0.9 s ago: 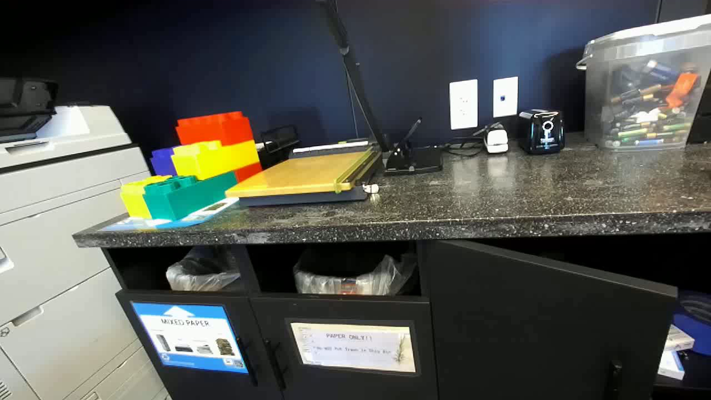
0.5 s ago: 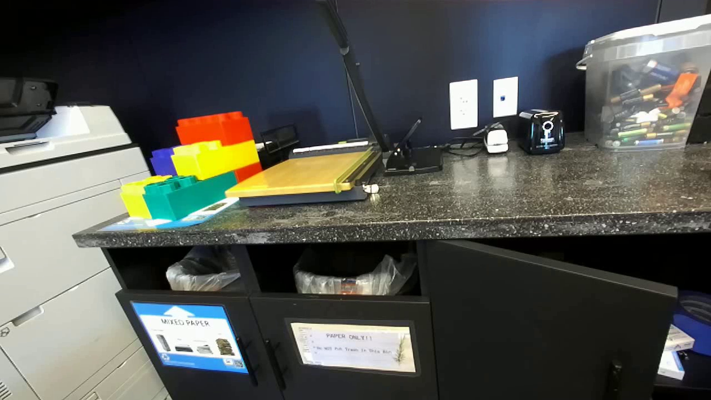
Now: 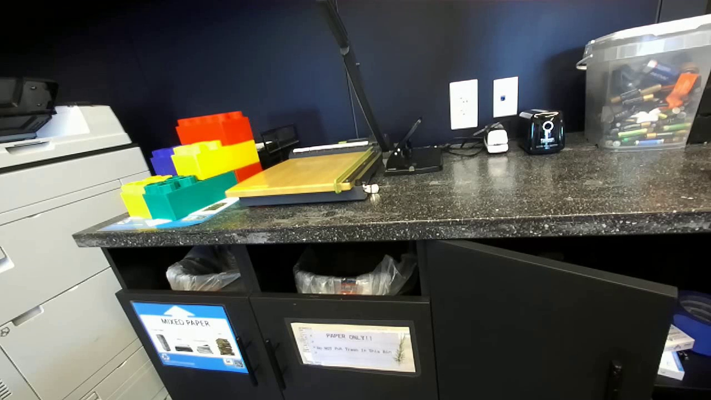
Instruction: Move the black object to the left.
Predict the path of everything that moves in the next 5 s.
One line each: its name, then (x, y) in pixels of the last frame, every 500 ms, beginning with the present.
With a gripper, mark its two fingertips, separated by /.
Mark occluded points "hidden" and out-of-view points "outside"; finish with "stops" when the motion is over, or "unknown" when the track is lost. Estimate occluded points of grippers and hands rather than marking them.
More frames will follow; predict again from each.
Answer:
black staple remover: hidden hidden hidden hidden hidden hidden hidden (687, 139) (617, 153) (540, 169) (526, 175)
robot gripper: outside outside (691, 42)/(710, 42) (682, 86)/(710, 90) (684, 128)/(710, 135) (696, 160)/(710, 169) (709, 165)/(710, 172) (686, 153)/(703, 158) (607, 157)/(628, 163) (529, 169)/(552, 177) (506, 168)/(539, 180)

